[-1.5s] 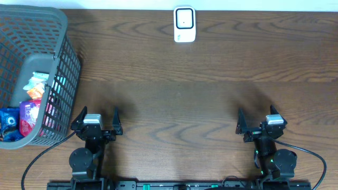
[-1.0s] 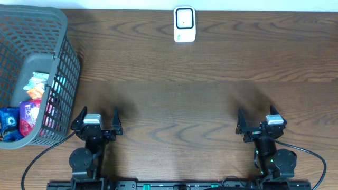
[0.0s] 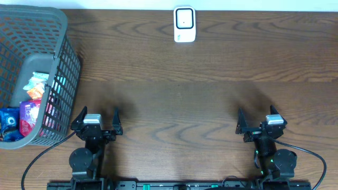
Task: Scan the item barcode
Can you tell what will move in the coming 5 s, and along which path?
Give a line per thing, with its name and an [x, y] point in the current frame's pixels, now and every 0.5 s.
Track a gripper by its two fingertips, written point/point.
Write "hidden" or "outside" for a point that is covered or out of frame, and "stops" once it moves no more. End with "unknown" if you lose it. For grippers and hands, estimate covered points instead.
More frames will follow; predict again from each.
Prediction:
red and purple packet: [36, 117] [36, 117] [36, 117] [36, 117] [36, 117] [36, 117] [36, 117] [36, 117] [34, 112] [23, 84] [13, 57]
robot's left gripper: [88, 108]/[116, 108] [95, 106]/[122, 109] [106, 102]/[131, 122] [75, 57]/[110, 71] outside/[11, 8] outside/[16, 68] [15, 115]/[29, 92] [32, 121]/[44, 99] [39, 125]/[50, 108] [38, 104]/[39, 103] outside

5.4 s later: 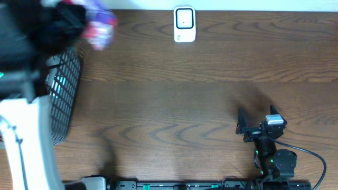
red and purple packet: [92, 23] [169, 58] [213, 80] stops
teal wrapped packet: [42, 82] [42, 82] [42, 82] hidden [42, 82] [42, 82] [42, 82] [37, 70] [70, 28] [110, 44] [151, 69]
small orange pack: hidden [38, 95] [38, 99] hidden [37, 102] [37, 102] [37, 102] [37, 102] hidden hidden hidden
robot's left gripper: [93, 13]/[94, 12] [189, 58]/[190, 58] [185, 66]/[209, 68] [62, 12]/outside [0, 87]/[12, 60] [27, 81]/[39, 61] [44, 86]/[49, 79] [33, 72]/[34, 70] [57, 20]/[59, 18] [164, 55]/[167, 54] [171, 79]/[187, 80]

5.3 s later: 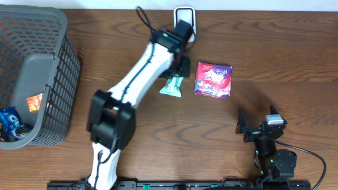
blue Oreo pack: [13, 125] [13, 125] [13, 125] hidden hidden hidden hidden [20, 119] [34, 71] [121, 43] [175, 58]
robot's left gripper: [167, 72]/[183, 72] [10, 43]/[27, 25] [9, 100]/[18, 83] [9, 124]/[21, 110] [11, 132]/[22, 118] [10, 138]/[19, 123] [22, 136]/[27, 127] [23, 121]/[24, 119] [17, 65]/[18, 63] [131, 53]/[134, 52] [175, 63]/[177, 62]

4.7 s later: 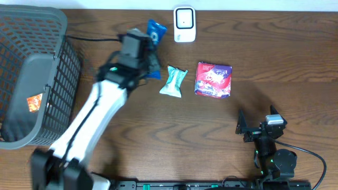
blue Oreo pack: [154, 50] [189, 64] [192, 74] stops
robot's left gripper: [152, 59]/[154, 58] [184, 71]/[186, 70] [184, 75]/[195, 69] [124, 27]/[136, 19] [2, 66]/[9, 46] [22, 97]/[28, 80] [31, 98]/[35, 87] [36, 103]/[40, 92] [39, 100]/[40, 99] [22, 96]/[26, 81] [39, 99]/[46, 83]

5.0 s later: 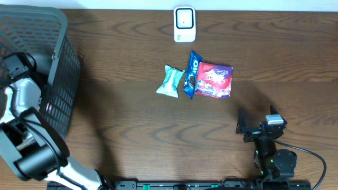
small orange pack: hidden hidden hidden hidden hidden hidden [33, 95] [72, 37] hidden hidden hidden
robot's left gripper: [39, 99]/[46, 83] [42, 101]/[47, 89] [43, 111]/[50, 96] [39, 113]/[47, 97] [40, 118]/[48, 102] [42, 115]/[42, 114] [23, 86]/[23, 85] [81, 37]/[82, 36] [161, 56]/[162, 56] [149, 69]/[159, 72] [140, 55]/[156, 57]

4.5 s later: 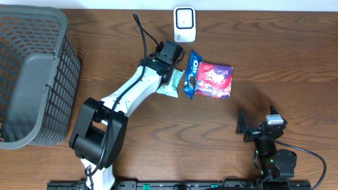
red and purple packet: [214, 80] [214, 80] [214, 80] [214, 80] [214, 80] [214, 80] [216, 80] [222, 77] [231, 70] [240, 63] [231, 67]
robot's left gripper: [149, 69]/[159, 72] [140, 55]/[156, 57] [100, 72]/[130, 66] [91, 74]/[119, 64] stops
robot's right gripper: [240, 109]/[268, 106] [240, 109]/[268, 106] [240, 109]/[269, 106] [229, 119]/[248, 103] [236, 90]/[261, 89] [229, 74]/[245, 78] [222, 82]/[227, 85] [245, 75]/[245, 75] [269, 64]/[270, 64] [229, 67]/[237, 66] [227, 45]/[249, 45]

